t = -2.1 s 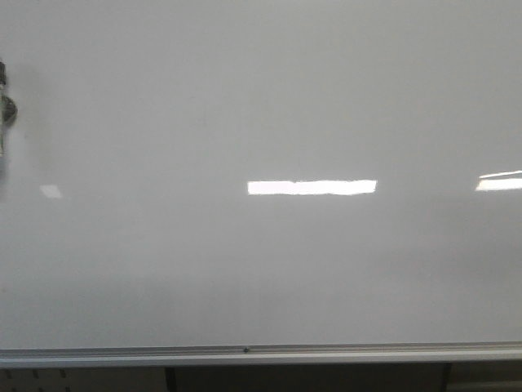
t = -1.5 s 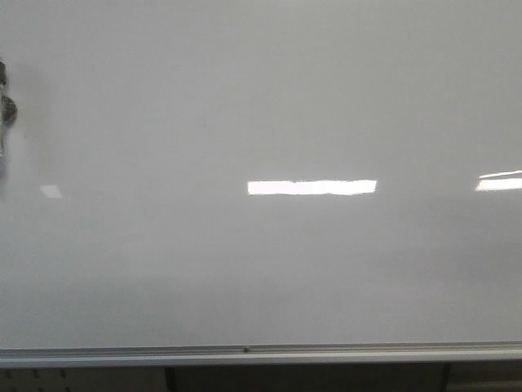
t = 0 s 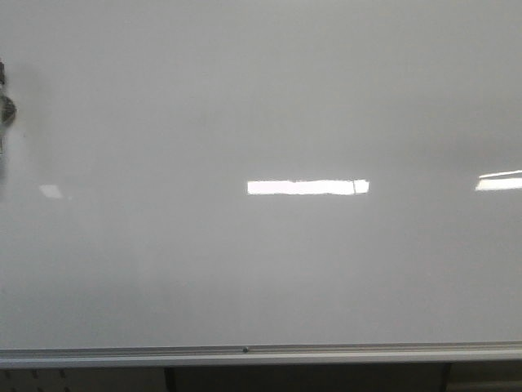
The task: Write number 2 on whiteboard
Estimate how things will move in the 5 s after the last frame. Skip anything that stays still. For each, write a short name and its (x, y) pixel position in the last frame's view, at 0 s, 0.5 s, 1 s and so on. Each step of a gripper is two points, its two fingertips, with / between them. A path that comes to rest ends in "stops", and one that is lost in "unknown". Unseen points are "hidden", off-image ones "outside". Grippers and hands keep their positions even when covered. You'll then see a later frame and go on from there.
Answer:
black marker with taped magnet: (2, 109) (2, 109) (2, 109) (2, 109) (2, 109) (2, 109) (2, 109) (2, 109) (4, 103) (2, 67) (2, 24)
left gripper: outside outside outside outside outside outside (40, 127)/(0, 129) (38, 124)/(4, 128) (36, 116)/(12, 133) (15, 98)/(3, 99) (4, 53)/(0, 47)

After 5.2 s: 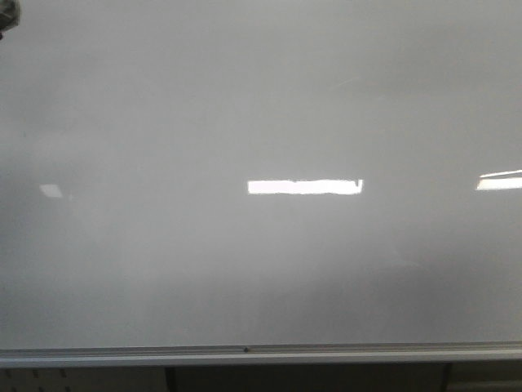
black marker with taped magnet: (2, 10) (26, 4) (101, 22) (185, 53) (189, 57) (186, 58) (268, 37) (395, 14) (512, 4) (507, 0) hidden
left gripper: (2, 36)/(0, 29) (19, 30)/(24, 18) (88, 56)/(103, 38) (170, 97)/(192, 76) (174, 101)/(196, 79) (173, 105)/(194, 83) outside outside outside outside outside
right gripper: outside outside outside outside (237, 53)/(222, 23) (225, 53)/(212, 25) (313, 28)/(300, 11) outside outside outside outside

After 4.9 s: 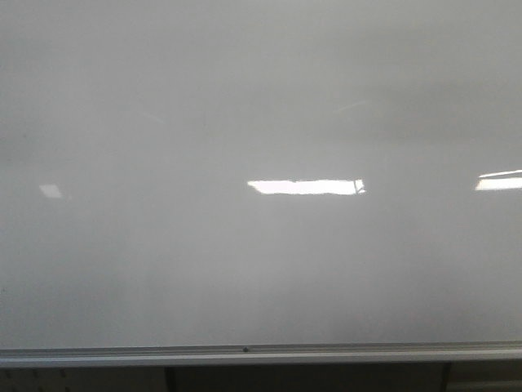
black marker with taped magnet: hidden (461, 18) (446, 42) (438, 53) (453, 57) (458, 84) (449, 115) (489, 49) hidden hidden hidden
right gripper: outside (484, 18)/(481, 3) (464, 45)/(461, 29) (455, 59)/(453, 42) (468, 68)/(467, 48) (473, 103)/(473, 80) (466, 141)/(468, 117) (503, 78)/(504, 54) outside outside outside

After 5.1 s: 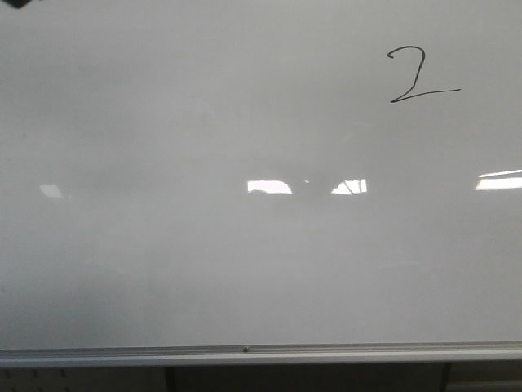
black marker with taped magnet: hidden hidden (496, 2) (495, 2) (489, 4) hidden hidden hidden (0, 68) stops
left gripper: (20, 6)/(31, 0) outside outside outside outside outside outside outside (5, 60)/(0, 65) (16, 84)/(0, 88) outside

